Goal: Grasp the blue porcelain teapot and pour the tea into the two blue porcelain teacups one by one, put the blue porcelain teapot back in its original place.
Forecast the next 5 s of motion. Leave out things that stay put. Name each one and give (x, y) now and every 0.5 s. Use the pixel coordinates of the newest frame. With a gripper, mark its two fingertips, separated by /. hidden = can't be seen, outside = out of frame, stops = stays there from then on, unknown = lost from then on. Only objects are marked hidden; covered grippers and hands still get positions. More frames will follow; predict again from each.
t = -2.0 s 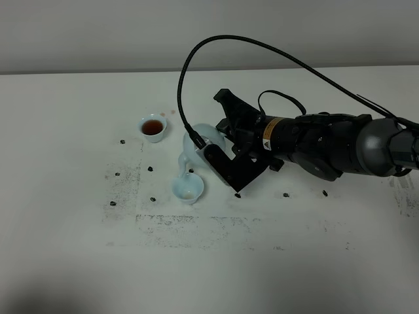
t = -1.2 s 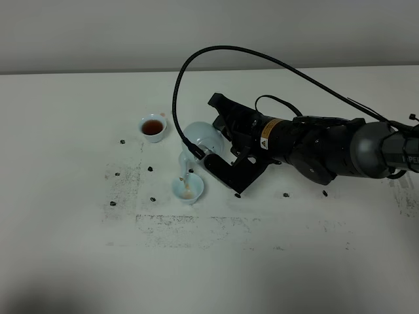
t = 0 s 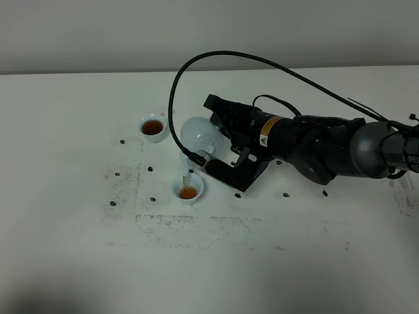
pale blue porcelain teapot: (200, 140) (201, 139) (202, 139) (202, 138) (202, 137) (202, 137) (203, 135) (204, 130) (205, 125) (236, 126) (255, 130)
black robot gripper: (212, 118)/(219, 128) (212, 118)/(219, 126) (211, 117)/(219, 125) (211, 116)/(219, 124) (211, 116)/(219, 124) (211, 116)/(219, 124) (214, 114)/(222, 122) (218, 111)/(226, 119) (223, 108)/(230, 116) (250, 132)/(258, 133) (266, 153)/(275, 149)

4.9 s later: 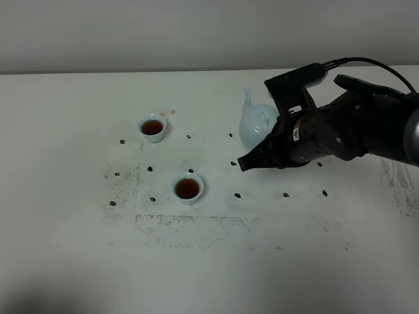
pale blue porcelain teapot: (260, 126) (241, 142) (232, 163) (234, 174) (249, 155) (287, 144) (299, 147) (290, 150) (286, 149) stops
black robot gripper: (270, 150)/(280, 145) (251, 166)/(260, 161) (240, 187)/(249, 183) (242, 197)/(251, 193) (259, 179)/(269, 175) (297, 169)/(307, 166) (307, 170)/(316, 168) (297, 171)/(306, 169) (293, 170)/(302, 168) (292, 170)/(303, 167) (288, 172)/(309, 166)

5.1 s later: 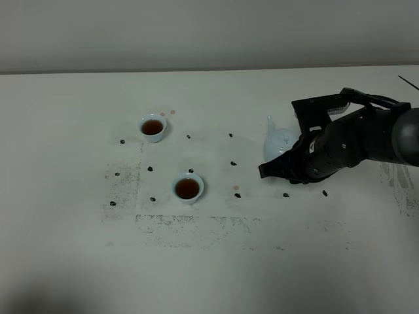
black robot gripper: (287, 173)/(310, 166) (314, 171)/(338, 164) outside outside outside outside outside outside outside outside outside

